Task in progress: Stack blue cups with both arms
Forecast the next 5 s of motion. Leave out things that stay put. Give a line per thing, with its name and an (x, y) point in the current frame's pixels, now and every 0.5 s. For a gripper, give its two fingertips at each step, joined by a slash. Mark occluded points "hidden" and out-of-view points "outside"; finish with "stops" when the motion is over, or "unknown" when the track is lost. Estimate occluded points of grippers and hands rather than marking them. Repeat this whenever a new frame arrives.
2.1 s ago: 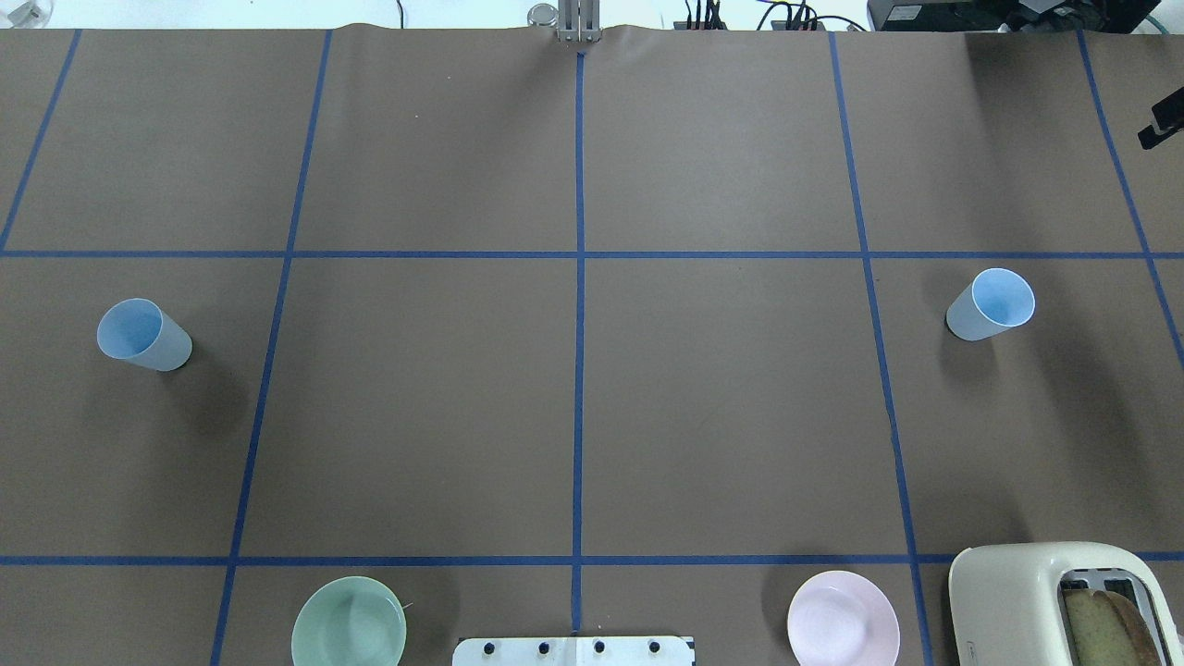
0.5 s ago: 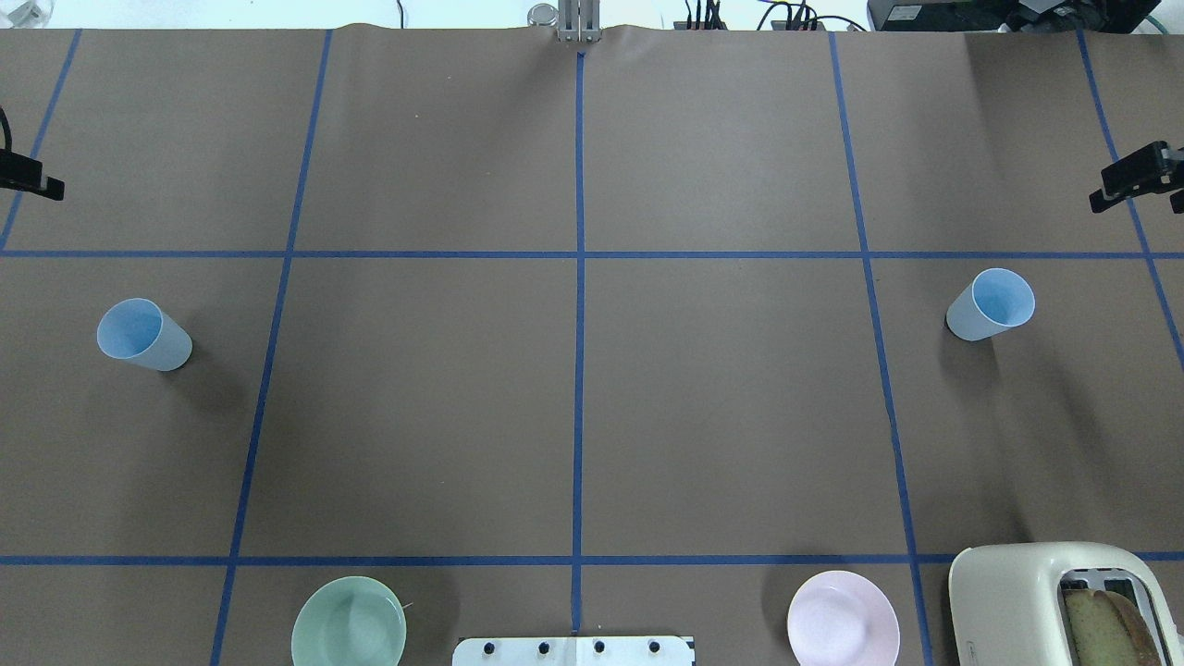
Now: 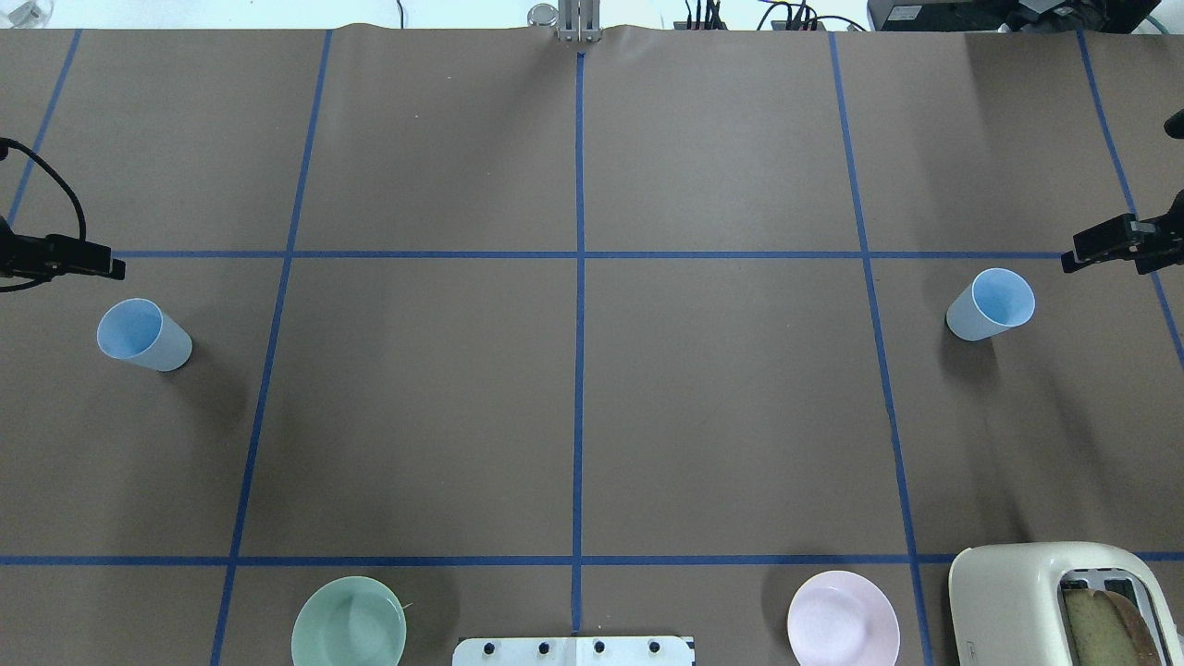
light blue cup: (142, 335) (142, 335) (144, 335) (147, 335) (158, 333) (206, 315) (276, 280) (379, 296) (420, 307) (426, 310) (470, 323)
robot's left gripper: (54, 272)/(122, 272) (69, 305)/(138, 309) (71, 320)/(140, 325) (100, 334)/(140, 337) (131, 334)/(132, 334) (179, 313)/(181, 313) (251, 283)/(253, 283) (360, 303)/(362, 303) (393, 313)/(395, 313) (396, 315)/(398, 314) (441, 328)/(443, 328)
robot's right gripper: (1068, 265)/(1137, 265) (1060, 276)/(1129, 277) (1057, 285)/(1126, 285) (1057, 286)/(1126, 286) (1056, 292)/(1124, 292) (1033, 286)/(1099, 286) (1008, 283)/(1074, 282) (1007, 291)/(1073, 290) (1011, 304)/(1076, 302) (1013, 309)/(1054, 308) (1002, 296)/(1005, 296)

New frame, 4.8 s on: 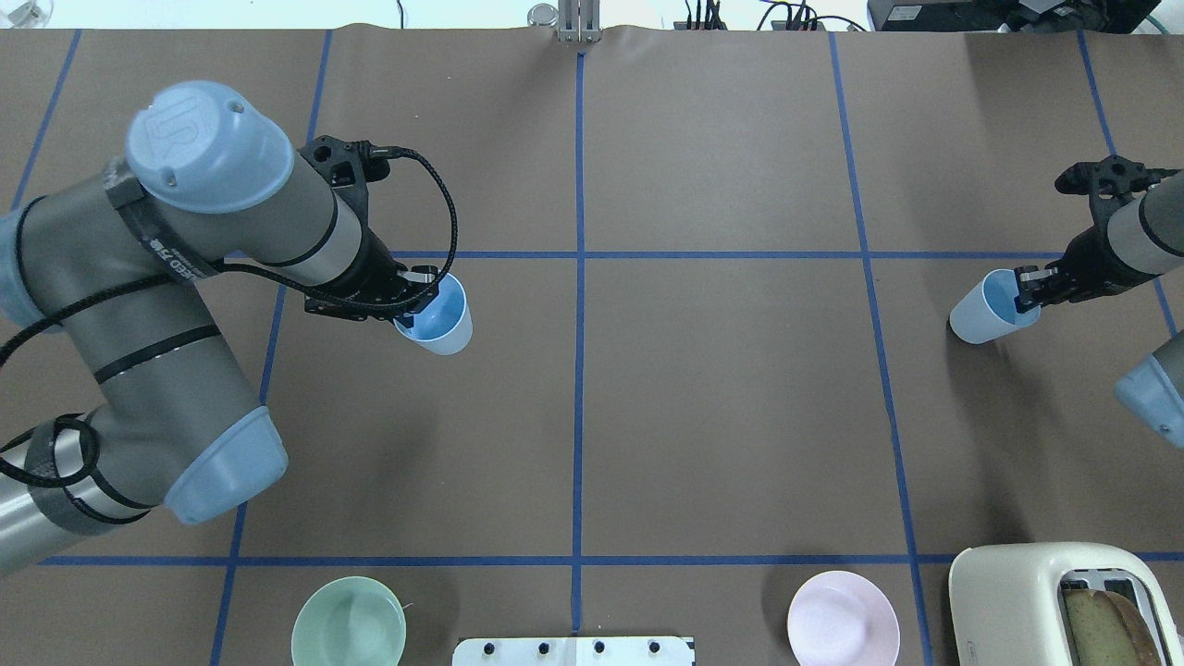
light blue cup: (433, 313) (519, 336) (560, 342) (577, 337) stops
light blue cup: (993, 305) (960, 275) (924, 223) (912, 207) (912, 207) (912, 207) (912, 207) (907, 202) (830, 185) (759, 216) (693, 259)
robot's left gripper: (409, 319)/(411, 319) (488, 340)/(490, 340) (529, 345)/(531, 345) (546, 341)/(548, 340) (544, 342)/(546, 342) (554, 346)/(556, 346) (558, 347)/(561, 347) (542, 340)/(584, 335) (345, 235)/(422, 232) (50, 154)/(124, 175) outside
robot's right gripper: (1017, 305)/(1027, 305) (982, 279)/(986, 279) (948, 223)/(951, 223) (938, 209)/(941, 210) (939, 209)/(942, 209) (939, 210)/(942, 210) (938, 209)/(941, 209) (935, 206)/(938, 206) (869, 188)/(872, 189) (751, 213)/(755, 214) (681, 266)/(684, 267)

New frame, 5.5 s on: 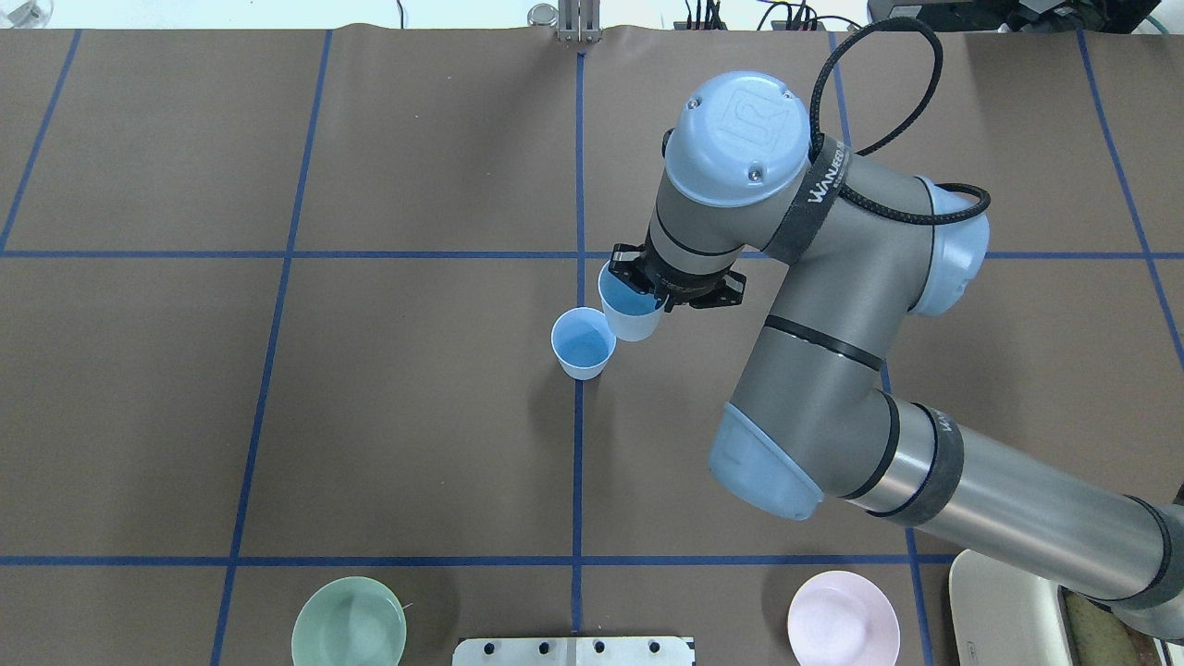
light blue cup: (631, 300) (603, 300) (584, 303) (583, 313) (581, 322) (581, 331) stops
robot's right gripper: (664, 302)/(667, 303) (639, 299)/(643, 300) (614, 306)/(617, 306) (612, 317)/(616, 318) (613, 323)/(616, 323) (608, 323)/(613, 324) (605, 273)/(655, 283) (840, 126)/(923, 131) (1093, 93)/(1178, 85) outside outside

